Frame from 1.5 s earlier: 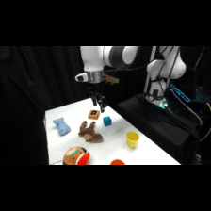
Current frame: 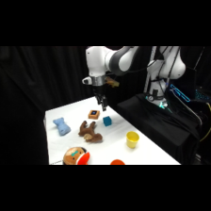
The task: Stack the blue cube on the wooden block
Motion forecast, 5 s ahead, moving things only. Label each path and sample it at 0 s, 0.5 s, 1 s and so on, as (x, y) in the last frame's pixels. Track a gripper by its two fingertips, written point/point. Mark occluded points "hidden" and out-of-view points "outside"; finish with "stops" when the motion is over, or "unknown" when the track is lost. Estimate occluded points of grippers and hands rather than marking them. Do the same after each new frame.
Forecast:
blue cube: (107, 121) (107, 121) (107, 121) (107, 121) (107, 121) (107, 121) (108, 121) (109, 121) (109, 117) (104, 112) (100, 109)
robot gripper: (104, 111)/(99, 104) (107, 113)/(102, 107) (109, 116)/(105, 110) (110, 120)/(106, 113) (109, 122)/(106, 115) (109, 124)/(106, 118) (110, 124)/(107, 118) (111, 123)/(108, 119) (111, 119)/(108, 115) (105, 113)/(103, 110) (100, 110)/(100, 107)

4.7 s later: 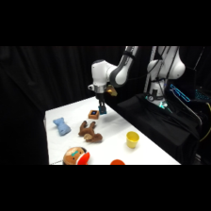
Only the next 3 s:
blue cube: (103, 110) (99, 108) (95, 106) (95, 108) (94, 110) stops
robot gripper: (103, 111)/(102, 108) (98, 109)/(99, 106) (94, 107)/(97, 105) (93, 110)/(96, 107) (92, 112)/(95, 109) (91, 112)/(95, 107) (90, 112)/(95, 106)

